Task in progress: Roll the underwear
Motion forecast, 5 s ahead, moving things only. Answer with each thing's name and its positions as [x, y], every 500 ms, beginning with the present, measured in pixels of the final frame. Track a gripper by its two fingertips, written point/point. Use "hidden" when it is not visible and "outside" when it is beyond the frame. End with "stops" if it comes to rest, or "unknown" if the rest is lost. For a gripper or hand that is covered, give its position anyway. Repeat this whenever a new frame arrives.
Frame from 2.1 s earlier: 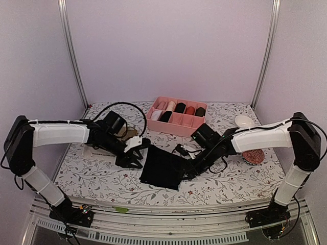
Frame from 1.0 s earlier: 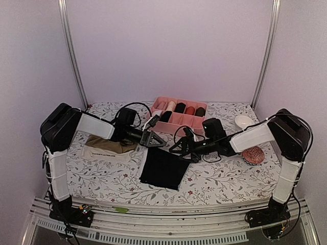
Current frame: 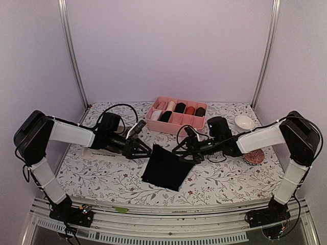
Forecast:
robot's left gripper: [151, 152]/[151, 156] [156, 177]/[156, 181] [151, 169]/[149, 177] [147, 161]/[146, 169] [142, 161]/[142, 170] [143, 156]/[143, 167] [142, 159]/[141, 168] [142, 158]/[141, 166] [141, 157]/[141, 165] [143, 165]/[141, 172] [144, 174]/[141, 182]
robot's right gripper: [173, 153]/[180, 160] [169, 170]/[176, 176] [174, 162]/[181, 165] [160, 170]/[166, 177] [165, 179]/[171, 188] [163, 171]/[171, 175] [181, 175]/[187, 168] [180, 188]/[183, 180] [178, 188]/[180, 181] [178, 184]/[178, 184] [178, 184]/[178, 184]

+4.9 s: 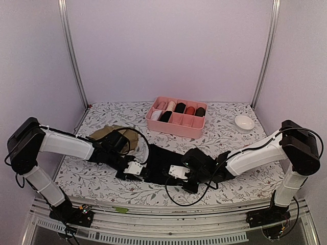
black underwear: [165, 165] [165, 165] [166, 174] [165, 177] [166, 175] [167, 174] [167, 174] [167, 174] [166, 173] [165, 170] [163, 166]
robot's left gripper: [144, 174]/[141, 181] [144, 179]/[143, 182] [141, 186]/[141, 186] [142, 180]/[142, 180] [146, 168]/[146, 169] [150, 161]/[150, 162] [152, 159]/[150, 162] [146, 151]/[144, 158] [151, 165]/[150, 172] [154, 160]/[154, 164] [148, 144]/[148, 151]
robot's right gripper: [178, 184]/[178, 184] [178, 184]/[178, 184] [181, 193]/[181, 192] [182, 195]/[182, 195] [183, 181]/[184, 181] [185, 173]/[185, 173] [186, 172]/[190, 171] [185, 164]/[190, 163] [180, 170]/[186, 168] [182, 175]/[184, 174] [181, 163]/[187, 164]

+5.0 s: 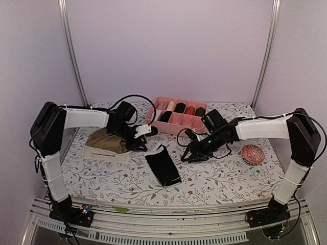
robot's left gripper: [146, 144]/[147, 150] [142, 159]/[142, 164] [153, 155]/[153, 160] [150, 157]/[149, 163] [160, 177]/[159, 181] [154, 166]/[153, 176] [153, 172]/[151, 185] [154, 174]/[151, 187] [163, 176]/[161, 189] [165, 172]/[164, 184] [155, 173]/[153, 185]
robot's right gripper: [182, 161]/[188, 162] [180, 167]/[183, 167] [171, 180]/[173, 180] [178, 174]/[181, 175] [175, 178]/[176, 178] [177, 171]/[180, 172] [160, 169]/[163, 170] [164, 176]/[165, 177] stops

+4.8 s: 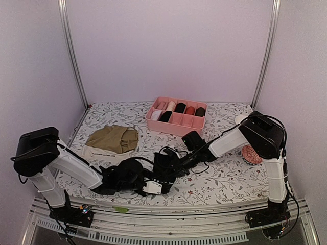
robot's left gripper: [159, 174]/[158, 183] [153, 170]/[151, 183] [165, 172]/[163, 185] [166, 175]/[163, 189] [164, 177]/[162, 187] [161, 182]/[161, 183] [163, 184]/[162, 186] [162, 185]/[162, 185] [162, 185]/[162, 185] [160, 184]/[159, 186] [140, 156]/[141, 164]
robot's right gripper: [164, 177]/[165, 178] [165, 177]/[165, 178] [165, 178]/[165, 178] [165, 178]/[165, 178] [165, 178]/[165, 178] [165, 177]/[167, 178] [185, 166]/[190, 166] [180, 186]/[185, 177] [167, 189]/[170, 177] [166, 186]/[166, 185] [166, 185]/[166, 185]

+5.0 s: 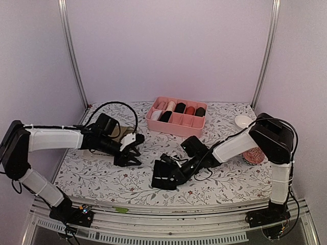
robot's left gripper: [140, 156]/[141, 164] [156, 178]/[155, 189] [160, 181]/[160, 184] [160, 184]/[159, 186] [162, 182]/[161, 182] [161, 182]/[160, 183] [160, 182]/[159, 182] [141, 152]/[141, 158] [151, 168]/[150, 179] [164, 174]/[163, 182] [163, 179]/[163, 180]
robot's right gripper: [166, 185]/[166, 185] [165, 185]/[165, 185] [166, 183]/[166, 184] [182, 167]/[186, 167] [180, 180]/[185, 173] [167, 187]/[170, 177] [166, 182]/[167, 180] [167, 184]/[168, 183] [168, 182]/[169, 182] [168, 180]/[169, 181] [178, 169]/[181, 170]

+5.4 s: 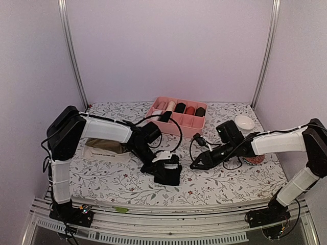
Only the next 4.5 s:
black underwear: [168, 174] [166, 175] [164, 177] [163, 183] [163, 182] [163, 181] [164, 180] [165, 177] stops
robot's left gripper: [164, 178]/[164, 179] [162, 178]/[162, 178] [160, 179]/[160, 180] [149, 160]/[148, 164] [140, 161]/[140, 171] [158, 175]/[156, 186] [159, 179]/[158, 182] [159, 178]/[158, 180] stops
robot's right gripper: [190, 168]/[194, 166] [171, 179]/[175, 171] [163, 184]/[164, 181] [164, 187]/[164, 186] [165, 181]/[165, 182] [165, 180]/[166, 181] [167, 175]/[170, 177] [180, 174]/[184, 170] [165, 178]/[169, 169] [165, 179]/[167, 175]

